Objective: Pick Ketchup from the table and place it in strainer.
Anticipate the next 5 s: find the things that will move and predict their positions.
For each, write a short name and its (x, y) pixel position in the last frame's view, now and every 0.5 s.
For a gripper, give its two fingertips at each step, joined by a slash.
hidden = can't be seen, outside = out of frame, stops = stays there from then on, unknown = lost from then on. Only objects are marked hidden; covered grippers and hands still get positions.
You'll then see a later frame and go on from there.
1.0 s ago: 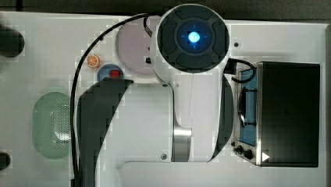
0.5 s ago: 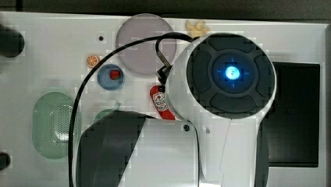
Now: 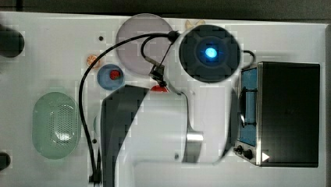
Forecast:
red ketchup bottle: (163, 105) hidden hidden hidden (163, 104) (164, 102) hidden (121, 112) (104, 114) (83, 116) (62, 119)
gripper: (193, 94)/(163, 79) (184, 91)/(157, 93) (180, 98)/(156, 103) (179, 101)/(157, 107) (171, 108)/(152, 114) (168, 105)/(154, 110) (175, 109)/(158, 114) (143, 97)/(121, 101) (82, 118)/(61, 121) (55, 129)/(37, 128) (68, 130)/(44, 126)

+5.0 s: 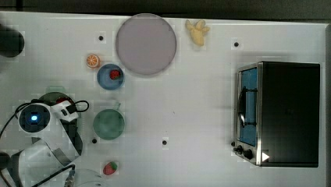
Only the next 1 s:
gripper: (69, 130)/(46, 125) (71, 110)/(44, 102) (106, 117)/(76, 93)

